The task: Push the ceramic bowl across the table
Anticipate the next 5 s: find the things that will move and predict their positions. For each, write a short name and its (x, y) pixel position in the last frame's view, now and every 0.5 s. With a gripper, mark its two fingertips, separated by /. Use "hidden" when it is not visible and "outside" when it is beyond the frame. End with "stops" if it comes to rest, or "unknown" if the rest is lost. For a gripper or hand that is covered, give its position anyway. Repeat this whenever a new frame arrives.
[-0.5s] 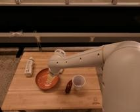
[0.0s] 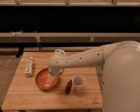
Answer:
orange ceramic bowl: (47, 79) (47, 79) (47, 79) (47, 79) (47, 79) (47, 79) (47, 79) (47, 76) (46, 73) (45, 70) (43, 67)
robot's right gripper: (49, 82)/(57, 69) (49, 82)/(57, 69) (49, 82)/(57, 69) (49, 82)/(57, 69) (47, 83)/(55, 70) (46, 81)/(51, 73) (46, 78)/(47, 77) (46, 74)/(47, 73) (44, 70)/(44, 69) (42, 67)/(42, 66) (41, 64)/(41, 63)

